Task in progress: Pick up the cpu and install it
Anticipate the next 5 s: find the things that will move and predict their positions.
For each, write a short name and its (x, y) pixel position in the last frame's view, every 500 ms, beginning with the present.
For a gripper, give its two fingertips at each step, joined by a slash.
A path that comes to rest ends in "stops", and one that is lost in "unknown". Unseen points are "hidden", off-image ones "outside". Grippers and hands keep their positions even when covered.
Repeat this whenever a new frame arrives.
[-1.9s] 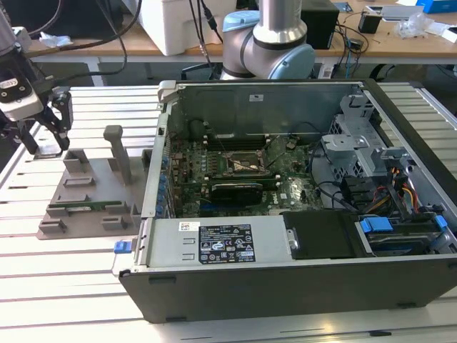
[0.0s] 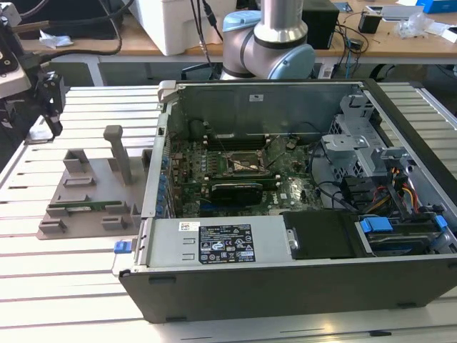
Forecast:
silver square CPU: (40, 136) (25, 111) (22, 106) (19, 101) (17, 96) (11, 86) (8, 81) (5, 73) (3, 63) (0, 53) (10, 52)
gripper: (55, 132)/(26, 135) (44, 110)/(13, 113) (40, 103)/(9, 106) (38, 99)/(6, 102) (36, 94)/(3, 97) (31, 85)/outside (28, 80)/outside (23, 71)/outside (18, 59)/outside (14, 52)/outside (26, 52)/outside

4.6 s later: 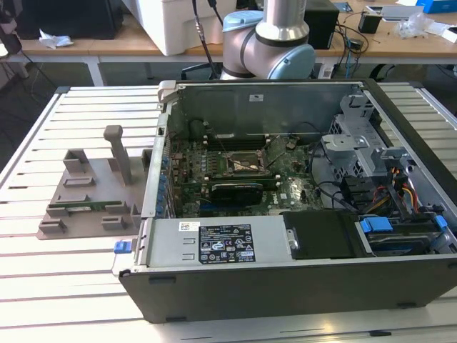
silver square CPU: (0, 51) (13, 52) (38, 57) (63, 64) (90, 73) (116, 81) (140, 89) (156, 95) (175, 100) (195, 105) (213, 109)
gripper: (14, 52)/outside (31, 52)/outside (58, 57)/(22, 59) (87, 65)/(53, 68) (110, 73)/(77, 75) (136, 81)/(104, 83) (159, 88)/(128, 90) (172, 96)/(143, 98) (190, 101)/(161, 103) (211, 106)/(184, 108) (230, 109)/(204, 111)

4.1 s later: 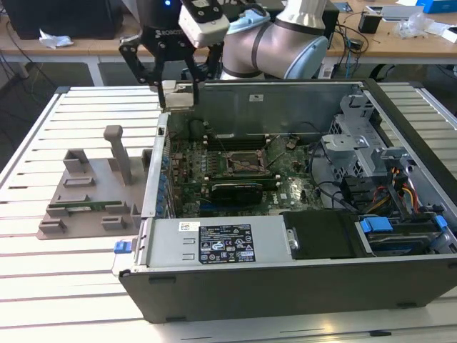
silver square CPU: (179, 101) (198, 105) (215, 109) (229, 113) (242, 117) (253, 121) (255, 125) stops
gripper: (193, 101)/(164, 104) (215, 107)/(188, 109) (234, 109)/(208, 111) (254, 112)/(230, 114) (263, 117)/(240, 118) (263, 121)/(241, 123) (265, 125)/(243, 127) stops

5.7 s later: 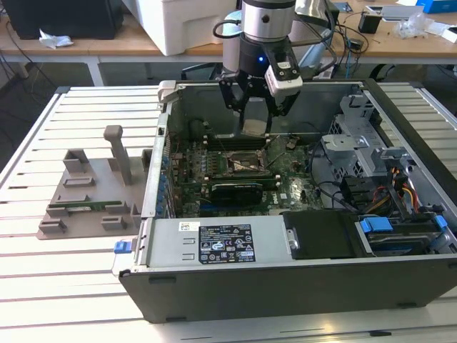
gripper: (266, 130)/(243, 127) (266, 131)/(243, 127) (266, 132)/(243, 127) (265, 134)/(244, 128) (265, 134)/(244, 128) (265, 135)/(244, 128) (265, 136)/(244, 128) stops

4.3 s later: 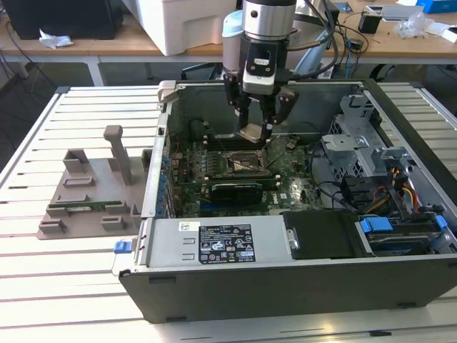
gripper: (263, 137)/(244, 128) (262, 138)/(244, 129) (262, 139)/(244, 129) (261, 140)/(244, 129) (259, 140)/(244, 129) (257, 138)/(244, 125) (256, 137)/(244, 124) stops

